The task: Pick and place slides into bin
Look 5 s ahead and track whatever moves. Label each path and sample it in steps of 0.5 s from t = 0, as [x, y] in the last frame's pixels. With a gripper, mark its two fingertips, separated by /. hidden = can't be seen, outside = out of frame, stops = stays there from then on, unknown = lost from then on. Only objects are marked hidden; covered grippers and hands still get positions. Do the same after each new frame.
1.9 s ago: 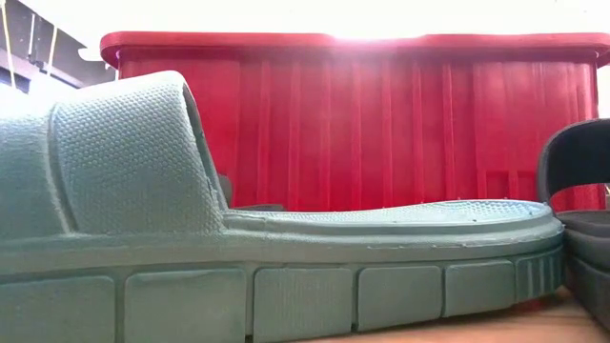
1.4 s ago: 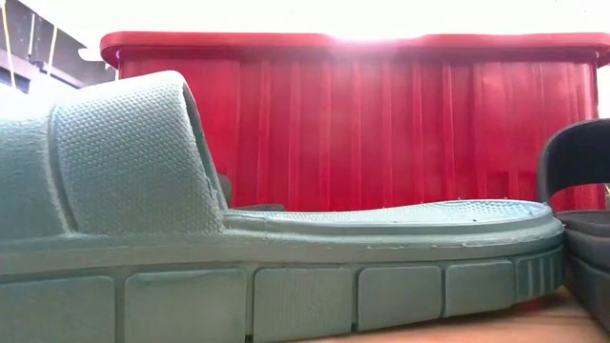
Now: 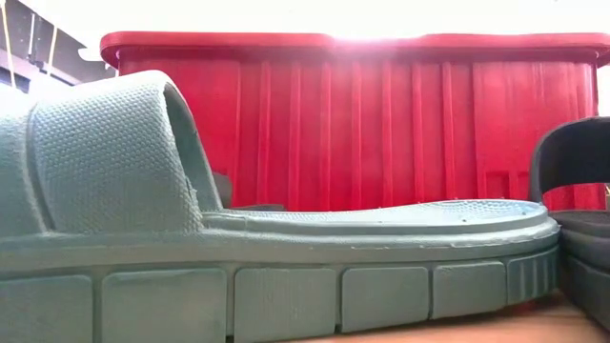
red plastic bin: [357, 135] [357, 135] [357, 135] [357, 135] [357, 135] [357, 135] [357, 135] [360, 135] [367, 135] [369, 135] [373, 135]
left gripper: outside outside outside outside outside outside [80, 113]/[106, 109] [94, 135]/[121, 130] [112, 139]/[134, 134] [120, 143]/[139, 138] [122, 143]/[142, 138]

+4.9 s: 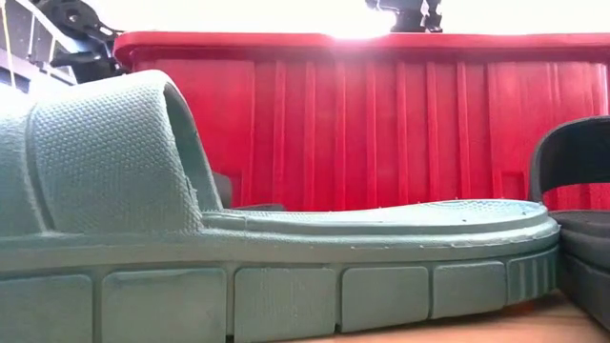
red plastic bin: [372, 135] [376, 135] [380, 135] [385, 134] [391, 132] [398, 130] [402, 129] stops
left gripper: [122, 143]/[141, 138] [123, 143]/[144, 138] [124, 143]/[147, 138] [132, 146]/[154, 141] [144, 151]/[166, 146] [157, 155]/[177, 151] outside outside outside outside outside

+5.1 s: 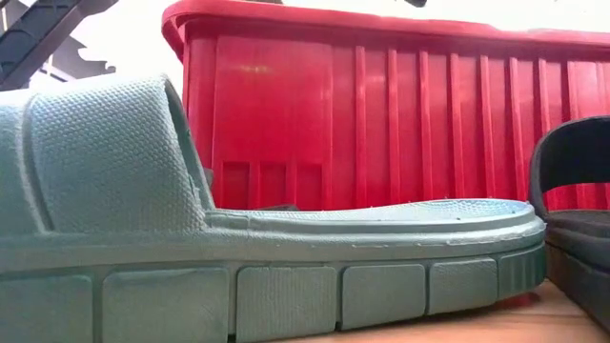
grey-green slide: [215, 234] [215, 234] [215, 234] [215, 234] [215, 234] [215, 234] [215, 234] [215, 234] [211, 236] [200, 240] [193, 246]
black slide: [581, 218] [581, 218] [581, 218] [581, 218] [581, 218] [581, 218] [581, 218] [581, 218] [575, 220] [561, 225] hidden
black slide: [191, 200] [191, 200] [191, 200] [191, 200] [191, 200] [191, 200] [191, 200] [191, 200] [185, 198] [172, 194] [167, 192]

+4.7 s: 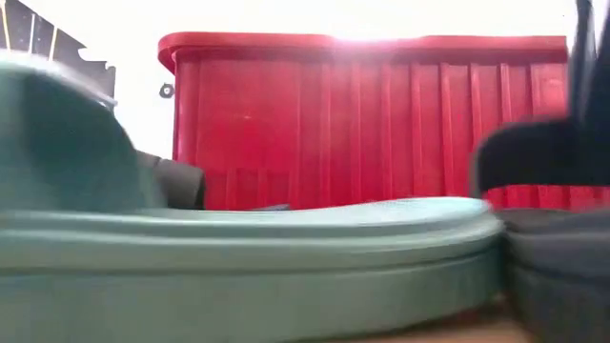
grey-green slide: [195, 242] [192, 249] [191, 252] [191, 252] [191, 252] [191, 252] [191, 252] [191, 251] [193, 251] [207, 250] [236, 247]
black slide: [167, 192] [167, 192] [167, 192] [167, 192] [167, 192] [167, 192] [167, 192] [167, 192] [170, 187] [178, 174] [228, 77]

